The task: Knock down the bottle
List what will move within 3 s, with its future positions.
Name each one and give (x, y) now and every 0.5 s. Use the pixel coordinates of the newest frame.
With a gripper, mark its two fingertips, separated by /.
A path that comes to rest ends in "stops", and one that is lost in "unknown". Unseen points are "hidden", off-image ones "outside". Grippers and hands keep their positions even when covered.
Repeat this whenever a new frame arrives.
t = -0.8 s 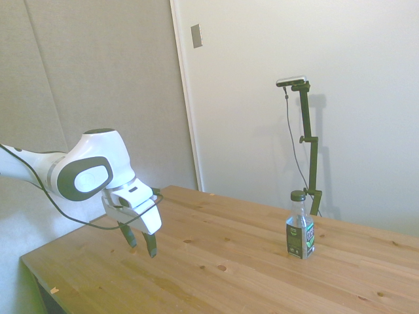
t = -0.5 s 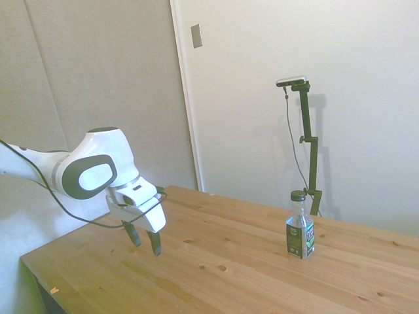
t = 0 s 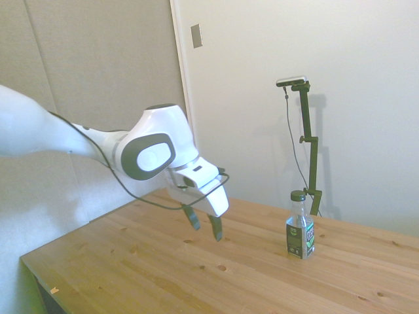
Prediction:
clear bottle with green label: (300, 230) (300, 230) (300, 230) (300, 230) (301, 228) (304, 226) (306, 223)
gripper: (213, 240)/(194, 230) (250, 226)/(229, 217) (279, 227)/(257, 219) (292, 222)/(279, 217) (295, 213)/(290, 211) (298, 205)/(298, 205) (305, 197)/(305, 197)

